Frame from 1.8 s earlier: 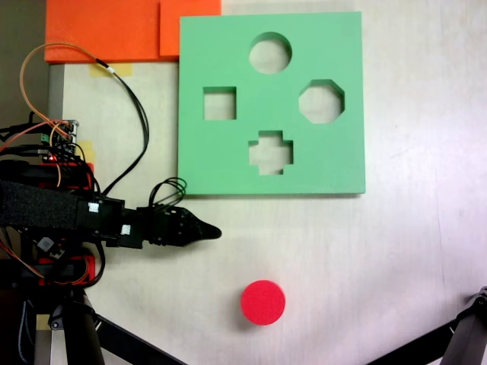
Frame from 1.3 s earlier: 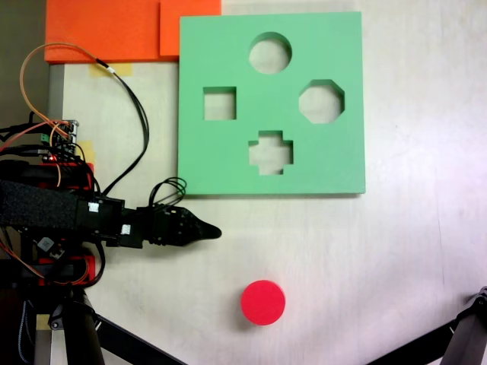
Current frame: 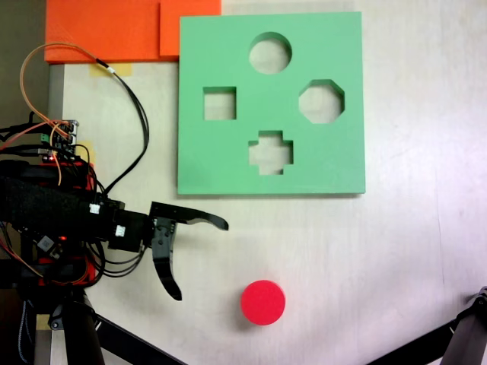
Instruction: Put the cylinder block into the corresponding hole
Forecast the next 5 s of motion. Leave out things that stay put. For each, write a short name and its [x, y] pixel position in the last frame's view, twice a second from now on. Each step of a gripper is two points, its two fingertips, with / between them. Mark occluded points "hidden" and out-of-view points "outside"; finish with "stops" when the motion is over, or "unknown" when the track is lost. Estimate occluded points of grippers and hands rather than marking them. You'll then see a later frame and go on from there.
red cylinder block: [263, 302] [263, 302] [263, 302] [264, 302] [269, 302] [280, 300] [287, 295] [276, 289] [268, 287] [267, 224] [268, 145]
gripper: [213, 273]/[208, 226] [223, 285]/[221, 238] [261, 303]/[257, 254] [276, 315]/[274, 265] [284, 322]/[284, 272] [299, 313]/[299, 278] [302, 307]/[301, 276] [290, 302]/[289, 271] [282, 300]/[282, 268] [284, 289]/[283, 258] [299, 179]/[289, 156]

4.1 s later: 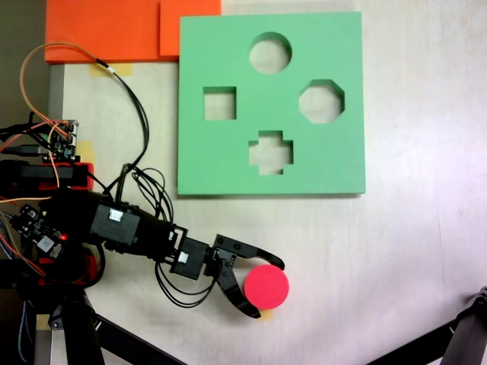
red cylinder block: [266, 287] [267, 208] [268, 129] [269, 50] [270, 41] [269, 40] [269, 40] [269, 43] [270, 46] stops
gripper: [281, 299]/[279, 268] [285, 275]/[287, 245] [300, 147]/[285, 128] [287, 39]/[262, 38] [289, 28]/[262, 30] [288, 24]/[260, 28] [287, 23]/[259, 28] [288, 27]/[260, 33] [279, 49]/[247, 55] [251, 79]/[230, 74] [259, 189]/[241, 177]

